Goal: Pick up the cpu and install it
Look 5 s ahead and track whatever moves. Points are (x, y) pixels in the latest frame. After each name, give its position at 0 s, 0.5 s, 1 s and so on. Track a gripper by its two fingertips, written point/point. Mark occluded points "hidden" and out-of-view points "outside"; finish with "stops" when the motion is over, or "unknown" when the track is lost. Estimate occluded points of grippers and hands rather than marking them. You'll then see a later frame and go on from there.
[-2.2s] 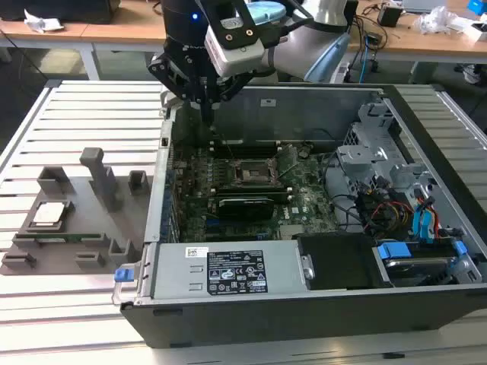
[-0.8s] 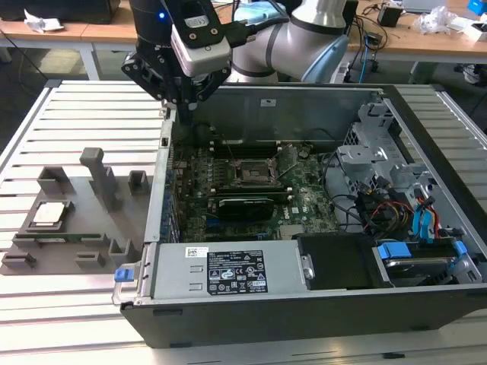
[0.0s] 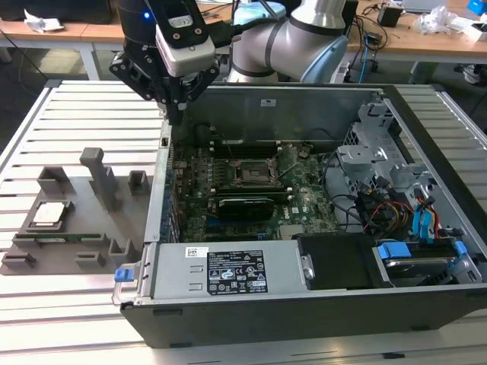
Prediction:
gripper: (179, 125)/(178, 125) (174, 125)/(174, 125) (169, 125)/(169, 125) (164, 125)/(163, 125) (158, 125)/(157, 125) (154, 126)/(153, 126) (148, 126)/(148, 126) (141, 126)/(140, 126) (136, 126)/(136, 126) (130, 126)/(130, 126) (125, 126)/(124, 126)

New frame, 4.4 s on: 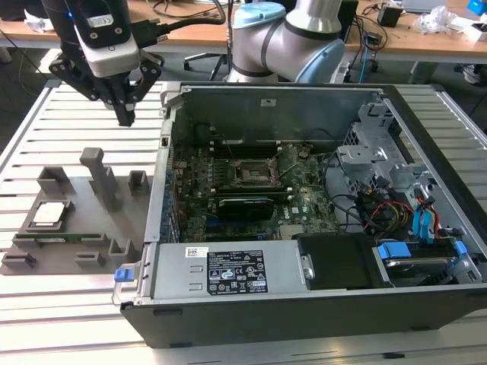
gripper: (131, 126)/(130, 126) (126, 126)/(125, 126) (118, 126)/(118, 126) (111, 127)/(110, 127) (102, 127)/(101, 127) (92, 127)/(92, 127) (86, 127)/(85, 127) (76, 128)/(75, 128) (68, 128)/(68, 128) (61, 128)/(60, 128) (53, 129)/(52, 129)

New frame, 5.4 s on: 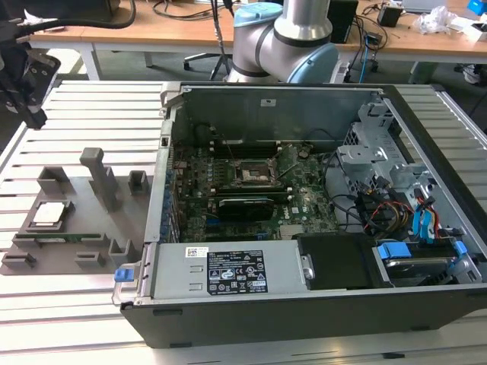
gripper: (43, 129)/(43, 129) (35, 129)/(34, 129) (28, 129)/(27, 129) (21, 130)/(20, 130) (14, 130)/(13, 130) (6, 130)/(5, 130) outside outside outside stops

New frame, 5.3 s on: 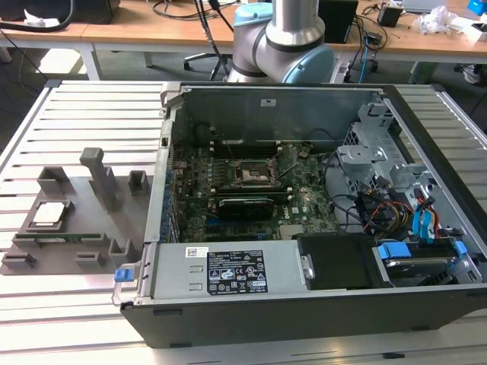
gripper: outside outside outside outside outside outside outside outside (0, 141)/outside stops

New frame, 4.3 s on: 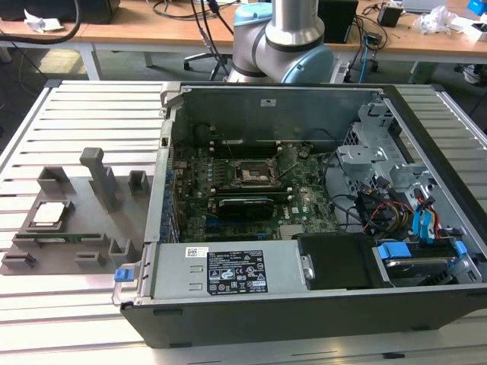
gripper: (1, 142)/outside (2, 143)/outside (3, 145)/outside (4, 146)/outside (5, 147)/outside (6, 149)/outside (7, 150)/outside (8, 151)/outside (9, 153)/outside stops

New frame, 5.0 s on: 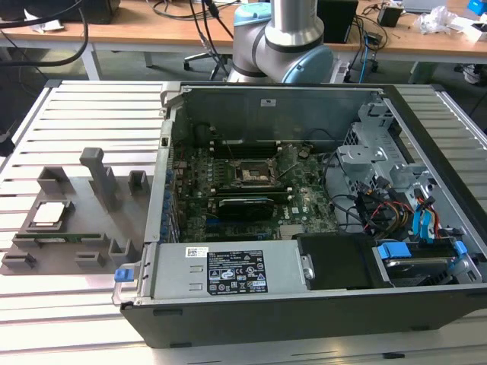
gripper: (11, 156)/outside (13, 158)/outside (14, 159)/outside (15, 161)/outside (15, 161)/outside (16, 162)/outside (17, 163)/outside (18, 165)/outside (19, 166)/outside (21, 170)/outside (22, 171)/outside

